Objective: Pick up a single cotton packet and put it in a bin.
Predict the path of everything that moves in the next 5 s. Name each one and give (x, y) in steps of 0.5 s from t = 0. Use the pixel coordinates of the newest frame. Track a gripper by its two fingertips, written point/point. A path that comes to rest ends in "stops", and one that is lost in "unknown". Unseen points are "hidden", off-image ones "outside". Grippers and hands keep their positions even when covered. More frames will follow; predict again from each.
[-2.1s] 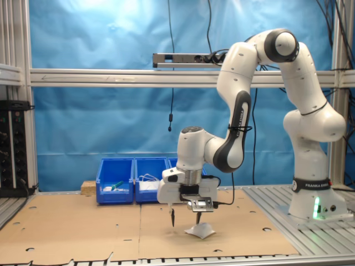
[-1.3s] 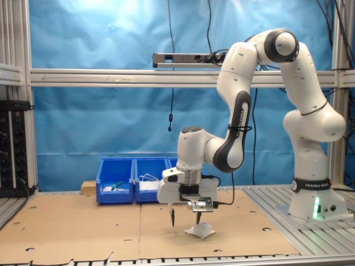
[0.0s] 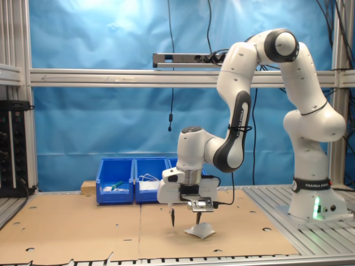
gripper: (173, 225)/(196, 225) (173, 225)/(196, 225) (173, 225)/(196, 225) (173, 225)/(196, 225) (173, 225)/(196, 225) (174, 225)/(196, 225) (172, 209)/(195, 209) (177, 193)/(200, 193) (189, 202)/(209, 197) (196, 214)/(212, 206) (198, 223)/(211, 212)

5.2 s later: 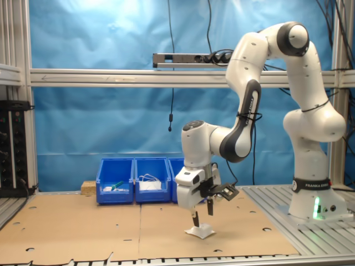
gripper: (197, 225)/(210, 215) (199, 233)/(211, 221) (198, 238)/(209, 226) (196, 238)/(207, 226) (196, 238)/(206, 226) (196, 238)/(206, 226) (195, 238)/(206, 226) (195, 238)/(206, 226) (196, 237)/(205, 226) (199, 232)/(201, 230) (199, 232)/(200, 231)

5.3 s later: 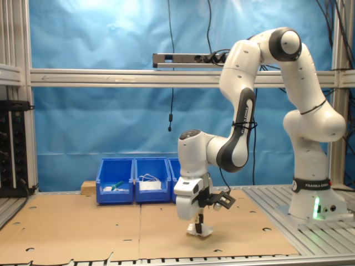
white cotton packet: (199, 230) (192, 208) (185, 184) (181, 164) (183, 154) (187, 149) (188, 149) (188, 148) (186, 148) (186, 157) (186, 185)
gripper: (199, 232)/(200, 231) (194, 223)/(195, 222) (184, 188)/(186, 187) (178, 166)/(180, 166) (181, 155)/(183, 154) (186, 150)/(188, 150) (187, 150)/(189, 149) (186, 150)/(188, 149) (184, 149)/(186, 149) (184, 149)/(186, 148) (179, 150)/(190, 147)

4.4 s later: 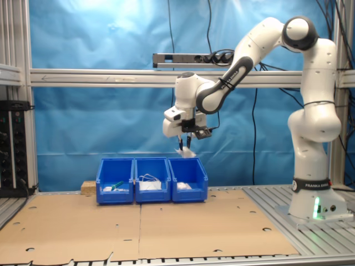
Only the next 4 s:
white cotton packet: (186, 153) (186, 181) (186, 187) stops
gripper: (184, 149)/(186, 148) (179, 150)/(190, 147) stops

